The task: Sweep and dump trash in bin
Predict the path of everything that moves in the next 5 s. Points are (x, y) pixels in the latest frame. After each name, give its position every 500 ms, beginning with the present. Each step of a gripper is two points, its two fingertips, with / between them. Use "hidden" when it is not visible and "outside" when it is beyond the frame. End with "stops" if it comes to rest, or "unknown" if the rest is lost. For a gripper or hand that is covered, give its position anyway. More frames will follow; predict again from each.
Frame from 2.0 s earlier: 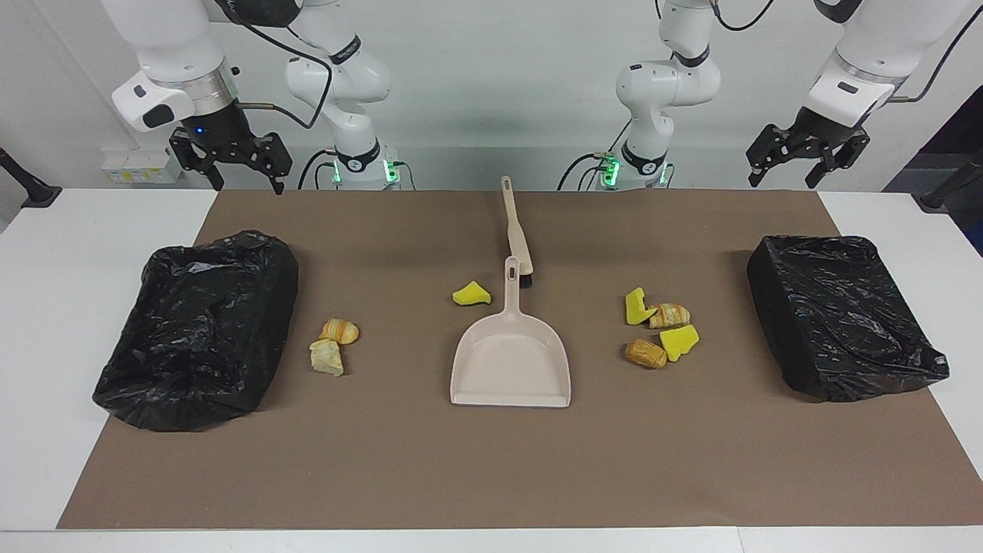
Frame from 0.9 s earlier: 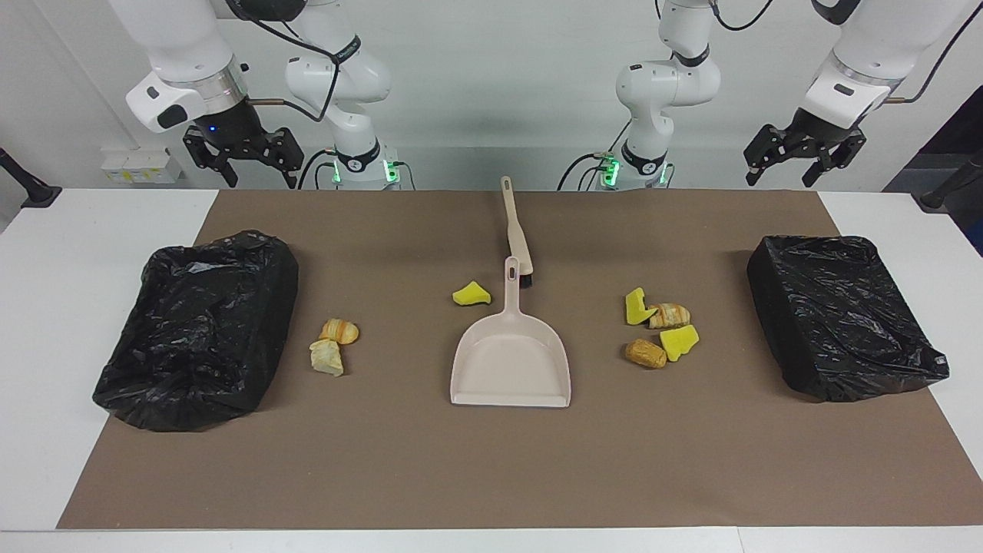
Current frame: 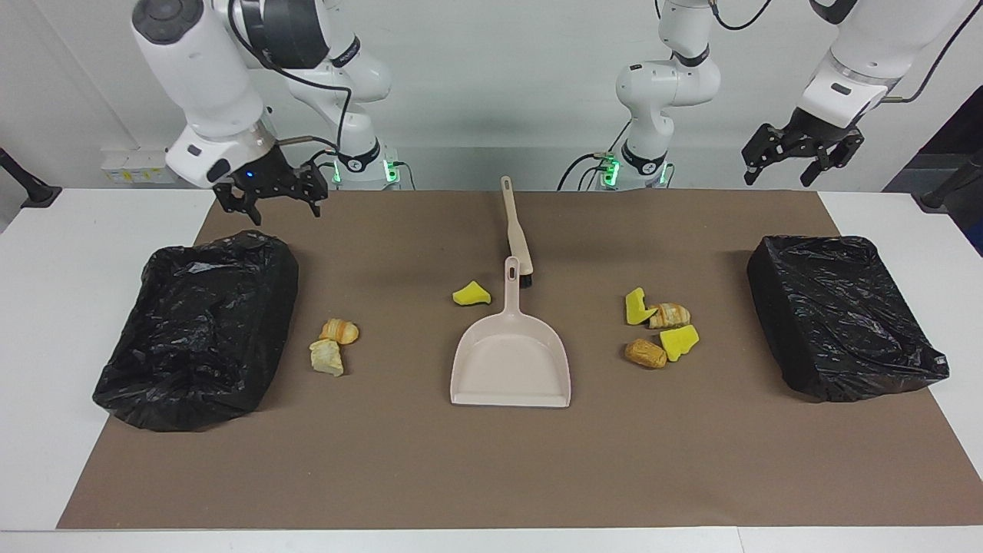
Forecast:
beige dustpan: (510, 352) (510, 352) (510, 352) (510, 352) (510, 352) (510, 351) (509, 349) (491, 350) (490, 352) (481, 344) (472, 339)
robot's left gripper: (752, 181)/(805, 181) (750, 180)/(802, 181) (747, 178)/(798, 179) (746, 178)/(798, 179) (746, 178)/(798, 179) (746, 178)/(798, 179) (746, 178)/(797, 179) (694, 195)/(744, 196) (579, 217)/(622, 216) (506, 205)/(544, 203) (494, 207)/(529, 204)
robot's right gripper: (262, 222)/(316, 215) (316, 270)/(368, 257) (402, 294)/(450, 284) (477, 298)/(522, 295) (496, 302)/(534, 301) (501, 299)/(526, 299) (499, 293)/(513, 293) (468, 290)/(483, 288) (444, 299)/(458, 294) (426, 300)/(437, 290) (408, 305)/(418, 293)

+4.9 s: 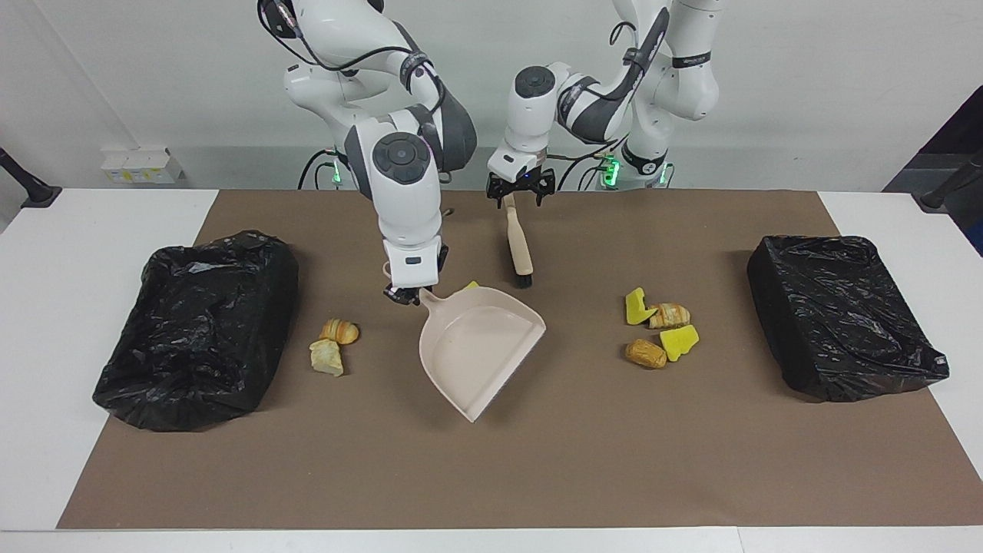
beige dustpan: (475, 339) (466, 338) (461, 334) (459, 328) (452, 313) (462, 307) (483, 302) (493, 303) (499, 307) stops
beige hand brush: (518, 237) (518, 237) (518, 237) (518, 236) (546, 231) (654, 259) (723, 303) (712, 316) (649, 308) (581, 292) (571, 286)
yellow and green sponge piece: (637, 306) (637, 306) (637, 306) (637, 306) (637, 306) (637, 306) (637, 306) (637, 306) (591, 295) (526, 292) (499, 295)
large yellow sponge piece: (679, 341) (679, 341) (679, 341) (679, 341) (679, 341) (679, 341) (679, 341) (679, 341) (626, 336) (554, 322) (524, 313)
striped croissant piece: (670, 315) (670, 315) (670, 315) (670, 315) (670, 315) (670, 315) (670, 315) (670, 315) (619, 305) (552, 291) (526, 284)
brown bread roll: (645, 353) (645, 353) (645, 353) (645, 353) (645, 353) (645, 353) (645, 353) (645, 353) (619, 365) (605, 372) (605, 372)
robot's left gripper: (497, 208)/(533, 206) (491, 209)/(527, 206) (494, 213)/(524, 210) (504, 214)/(514, 213) (540, 201)/(550, 201) (643, 223)/(655, 222) (719, 275)/(730, 274) (692, 288)/(704, 287) (631, 278)/(642, 279) (563, 260)/(573, 262) (561, 247)/(572, 249)
robot's right gripper: (411, 303)/(421, 292) (402, 307)/(411, 295) (398, 308)/(405, 296) (398, 307)/(404, 294) (392, 304)/(395, 290) (404, 302)/(405, 289) (438, 301)/(436, 289) (445, 301)/(445, 289) (451, 305)/(451, 293) stops

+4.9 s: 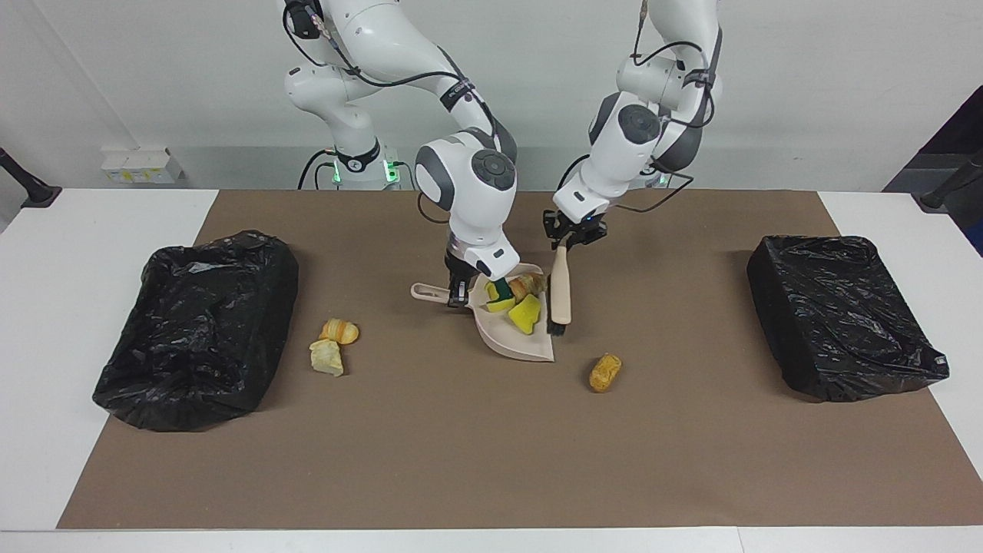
beige dustpan: (502, 309) (502, 310) (500, 312) (497, 314) (491, 317) (480, 322) (457, 324) (381, 318) (284, 308) (180, 281) (131, 273)
beige hand brush: (559, 281) (636, 315) (608, 320) (578, 318) (544, 289) (567, 273) (574, 259) (532, 252) (522, 255) (515, 253) (509, 252)
yellow and green sponge piece: (499, 295) (499, 297) (497, 297) (495, 298) (487, 298) (475, 303) (451, 306) (375, 299) (281, 290) (180, 264) (131, 253)
large yellow sponge piece: (524, 313) (524, 314) (523, 316) (518, 317) (497, 316) (486, 323) (463, 328) (386, 324) (289, 314) (186, 290) (141, 282)
striped croissant piece: (525, 284) (527, 286) (526, 287) (523, 289) (514, 289) (503, 293) (481, 295) (409, 286) (320, 277) (223, 256) (180, 253)
brown bread roll: (605, 372) (604, 371) (580, 353) (554, 336) (523, 320) (516, 325) (495, 328) (420, 322) (325, 312) (223, 291) (176, 290)
robot's left gripper: (554, 249)/(564, 251) (638, 281)/(650, 283) (642, 325)/(654, 327) (581, 287)/(592, 290) (533, 262)/(543, 263) (549, 255)/(560, 255) (568, 221)/(579, 221) (514, 224)/(524, 224) (508, 229)/(518, 228) (500, 228)/(510, 227) (494, 229)/(513, 228)
robot's right gripper: (452, 306)/(453, 294) (452, 306)/(452, 295) (451, 307)/(452, 295) (448, 308)/(449, 297) (443, 310)/(444, 298) (435, 318)/(436, 305) (400, 329)/(402, 316) (318, 326)/(320, 312) (216, 319)/(218, 305) (98, 282)/(103, 268) (33, 254)/(39, 239)

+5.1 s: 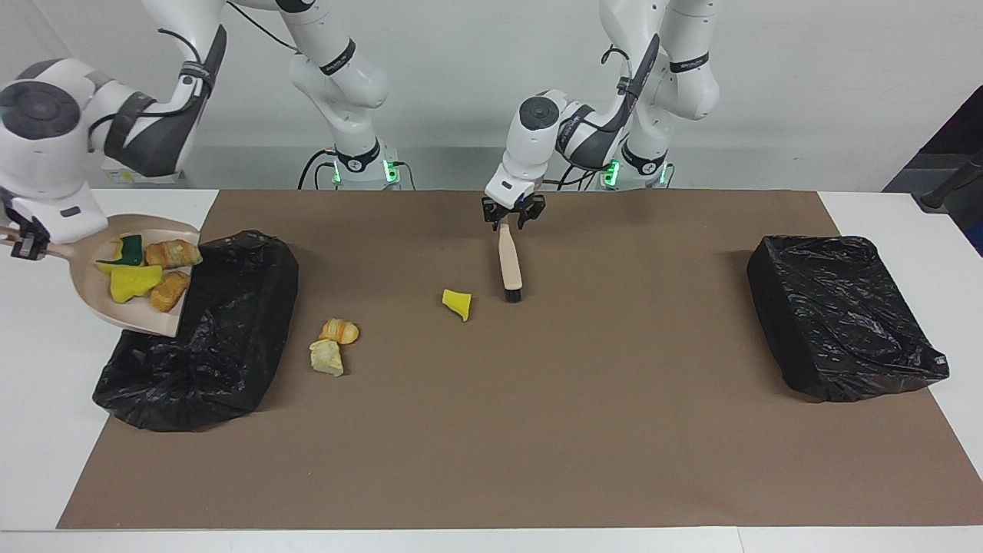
beige dustpan: (123, 272) (106, 253) (99, 244) (86, 233) (180, 259) (252, 274) (291, 291) (331, 301) (388, 317) (441, 349) (469, 389)
yellow and green sponge piece: (123, 252) (140, 252) (143, 249) (194, 275) hidden (181, 278) stops
large yellow sponge piece: (134, 281) (165, 299) (157, 309) stops
striped croissant piece: (174, 253) (244, 271) (241, 275) (241, 275) (241, 275) hidden (241, 275) stops
brown bread roll: (169, 290) (189, 306) stops
robot's left gripper: (493, 230)/(517, 229) (538, 247)/(576, 241) (616, 245)/(655, 240) (676, 251)/(716, 250) (729, 247)/(775, 245) (756, 217)/(808, 217) (756, 179)/(809, 180) (756, 175)/(808, 176) stops
robot's right gripper: (35, 253)/(41, 238) (14, 222)/(21, 207) (12, 209)/(18, 193) outside/(3, 172) (102, 232)/(109, 218) (180, 245)/(189, 233) (234, 242)/(248, 233) (295, 241)/(311, 235) (356, 247)/(372, 242) (431, 278)/(447, 277) (467, 325)/(482, 325)

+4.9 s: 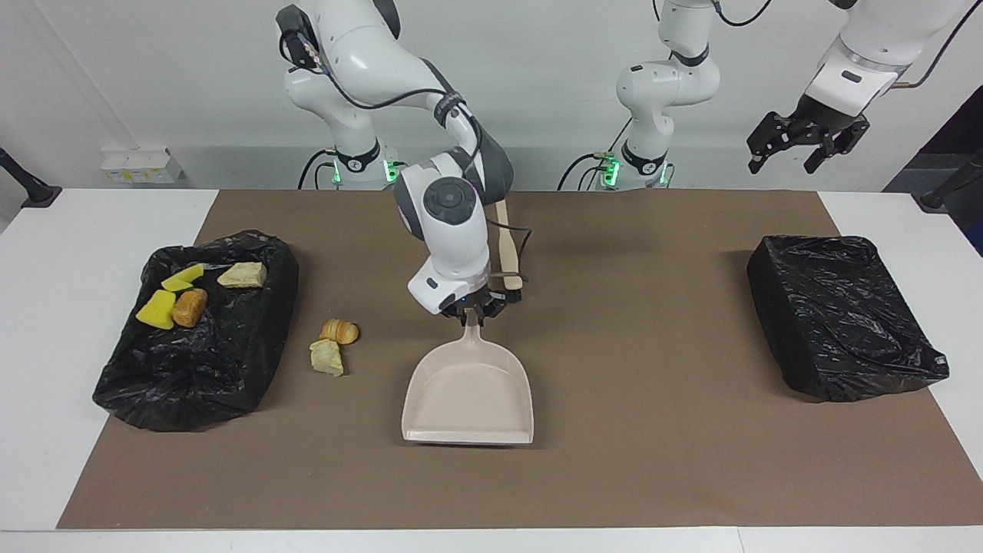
robot's right gripper: (465, 322)/(479, 322) (478, 333)/(492, 334) (467, 326)/(511, 329) (452, 288)/(500, 290) (445, 268)/(493, 269) (454, 252)/(500, 253) (476, 213)/(518, 213) (478, 202)/(516, 201) (489, 221)/(518, 218) (497, 220)/(515, 218) (497, 211)/(507, 211)

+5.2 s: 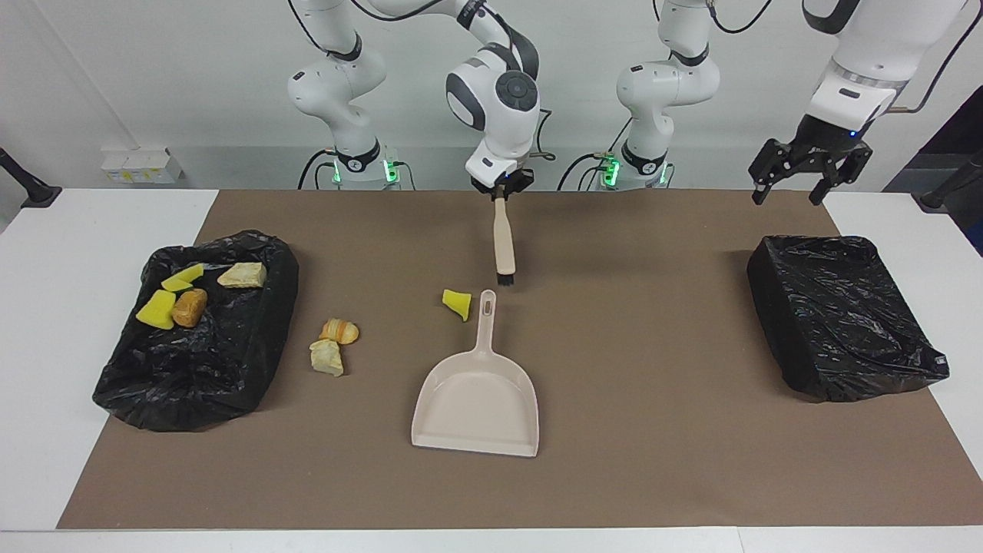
beige dustpan: (476, 396) (476, 396) (476, 396) (476, 396) (476, 396) (476, 396) (480, 397) (519, 408) (553, 342) (561, 298) (548, 293)
beige hand brush: (502, 233) (448, 243) (373, 278) (328, 314) (304, 332) (315, 333) (326, 325) (309, 322) (367, 313) (419, 294) (447, 280)
small yellow sponge wedge: (456, 303) (456, 303) (456, 303) (456, 303) (456, 303) (456, 303) (456, 303) (456, 303) (456, 303) (465, 301) (493, 295)
small golden croissant piece: (339, 330) (339, 330) (339, 330) (339, 330) (340, 330) (341, 330) (352, 329) (356, 328) (391, 321) (438, 298) (468, 287)
pale bread chunk: (326, 356) (326, 356) (326, 356) (326, 356) (326, 356) (326, 356) (339, 356) (340, 356) (387, 350) (442, 323) (472, 313)
robot's left gripper: (761, 200)/(814, 200) (703, 257)/(756, 258) (574, 293)/(623, 299) (496, 314)/(542, 321) (461, 317)/(505, 321) (458, 318)/(501, 322) (474, 326)/(489, 326) (538, 330)/(553, 334) (600, 281)/(611, 290) (620, 255)/(627, 266) (601, 258)/(608, 268)
robot's right gripper: (494, 200)/(504, 199) (451, 196)/(463, 197) (372, 231)/(385, 232) (328, 270)/(342, 272) (306, 285)/(319, 286) (315, 291)/(327, 292) (325, 280)/(337, 281) (314, 281)/(326, 283) (362, 274)/(374, 275) (407, 255)/(418, 253) (440, 242)/(451, 240)

